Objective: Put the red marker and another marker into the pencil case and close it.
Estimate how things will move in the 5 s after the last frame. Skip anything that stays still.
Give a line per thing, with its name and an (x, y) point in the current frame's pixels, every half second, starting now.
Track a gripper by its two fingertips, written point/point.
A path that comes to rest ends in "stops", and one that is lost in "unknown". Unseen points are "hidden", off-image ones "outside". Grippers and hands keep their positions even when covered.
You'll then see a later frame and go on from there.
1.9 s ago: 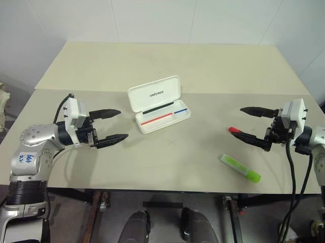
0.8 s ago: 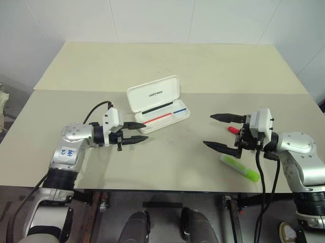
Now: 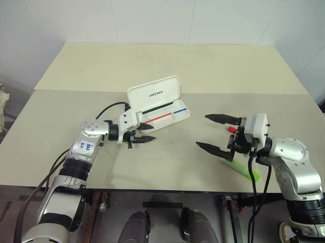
white pencil case: (159, 105) (159, 105) (159, 105) (159, 105) (165, 112) (173, 121) (178, 127) (177, 127) (176, 127) (174, 127) (172, 127)
black marker with red cap: (247, 137) (247, 137) (247, 137) (247, 137) (247, 137) (247, 137) (247, 137) (247, 137) (246, 136) (245, 135) (235, 133)
left gripper: (154, 127)/(156, 138) (158, 125)/(161, 136) (157, 125)/(160, 135) (156, 126)/(159, 134) (158, 133)/(160, 140) (160, 143)/(162, 148) (163, 147)/(164, 155) (166, 139)/(167, 162) (153, 127)/(154, 150) (141, 116)/(142, 139) (135, 113)/(137, 137)
right gripper: (205, 116)/(196, 142) (205, 117)/(196, 143) (205, 117)/(195, 143) (205, 115)/(196, 142) (204, 114)/(196, 141) (204, 114)/(196, 141) (204, 114)/(196, 141) (206, 115)/(199, 142) (224, 118)/(216, 140) (242, 120)/(234, 137) (243, 125)/(236, 138)

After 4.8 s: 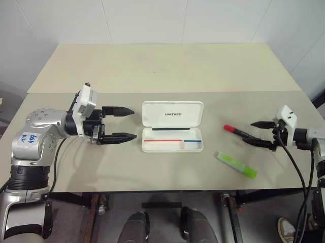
black marker with red cap: (243, 135) (224, 131) (204, 128) (184, 130) (163, 138) (161, 140) (165, 138) (167, 137) stops
left gripper: (135, 112)/(137, 136) (135, 115)/(137, 139) (135, 118)/(138, 142) (135, 120)/(139, 144) (135, 122)/(140, 145) (134, 123)/(141, 146) (136, 123)/(142, 146) (140, 126)/(145, 151) (153, 141)/(153, 167) (156, 144)/(155, 170) (155, 140)/(154, 167)
right gripper: (250, 125)/(242, 139) (232, 125)/(226, 137) (213, 125)/(210, 135) (193, 128)/(192, 136) (170, 135)/(170, 143) (167, 134)/(167, 146) (167, 129)/(169, 150) (179, 130)/(181, 156) (229, 151)/(226, 173) (240, 158)/(236, 176) (235, 158)/(232, 167)

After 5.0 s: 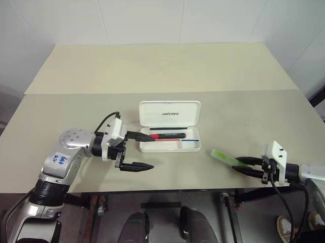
white pencil case: (170, 127) (170, 127) (170, 127) (168, 127) (166, 127) stops
green highlighter: (232, 161) (199, 154) (166, 147) (159, 144) (157, 145) stops
small grey eraser: hidden hidden (90, 143) hidden hidden hidden hidden (83, 145) (83, 145) (84, 145) (86, 144)
left gripper: (155, 140)/(154, 167) (140, 139)/(141, 164) (124, 137)/(128, 161) (123, 137)/(127, 161) (123, 135)/(128, 160) (123, 133)/(129, 157) (103, 136)/(116, 154) (78, 140)/(99, 151) (71, 141)/(93, 150) (81, 140)/(100, 147) (88, 137)/(101, 141)
right gripper: (235, 158)/(232, 167) (201, 151)/(199, 160) (168, 144)/(167, 153) (161, 139)/(161, 149) (158, 137)/(160, 150) (152, 123)/(155, 148) (165, 118)/(166, 145) (184, 117)/(182, 142) (190, 117)/(186, 142) (191, 117)/(187, 142) (193, 117)/(189, 142)

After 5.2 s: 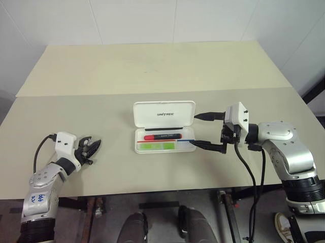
small grey eraser: (87, 143) (112, 130) (139, 132) (165, 135) (182, 136) (185, 139) (189, 142) stops
left gripper: (91, 137)/(101, 140) (120, 124)/(126, 133) (146, 126)/(151, 137) (171, 129)/(175, 142) (188, 131)/(191, 144) (193, 134)/(195, 147) (195, 133)/(198, 150) (192, 123)/(197, 145) (166, 126)/(169, 140) (167, 136)/(166, 139) (176, 139)/(175, 142)
right gripper: (193, 117)/(189, 142) (196, 120)/(190, 144) (204, 123)/(196, 146) (213, 125)/(203, 149) (218, 126)/(205, 149) (218, 126)/(205, 148) (218, 126)/(205, 148) (215, 124)/(203, 147) (212, 125)/(201, 147) (208, 124)/(197, 147) (209, 125)/(198, 147)

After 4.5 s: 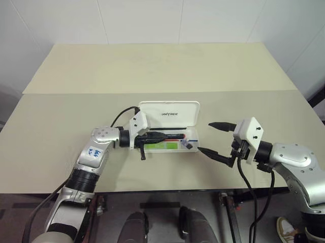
white pencil case: (170, 127) (170, 127) (170, 127) (170, 127) (170, 127) (170, 127) (170, 127) (170, 127) (170, 127) (170, 127) (170, 133)
left gripper: (167, 136)/(166, 139) (176, 139)/(175, 142) (185, 141)/(184, 145) (192, 144)/(192, 147) (194, 142)/(193, 145) (193, 138)/(192, 141) (159, 119)/(165, 125) (117, 96)/(131, 107) (119, 89)/(130, 95) (135, 93)/(138, 95) (150, 106)/(152, 108)
right gripper: (208, 124)/(197, 147) (209, 125)/(198, 147) (210, 125)/(198, 148) (211, 125)/(199, 147) (211, 124)/(199, 146) (211, 124)/(198, 146) (209, 123)/(197, 146) (207, 122)/(196, 144) (207, 122)/(196, 145) (212, 113)/(200, 135) (212, 109)/(200, 133)

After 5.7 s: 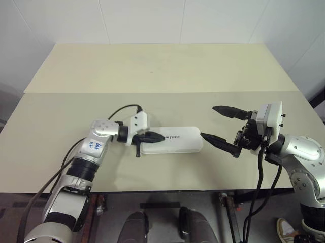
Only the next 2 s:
left gripper: (164, 137)/(165, 139) (171, 138)/(172, 141) (160, 131)/(161, 134) (136, 123)/(140, 133) (127, 110)/(138, 133)
right gripper: (212, 108)/(200, 133) (212, 109)/(199, 133) (211, 108)/(198, 132) (213, 111)/(203, 135) (225, 119)/(217, 144)

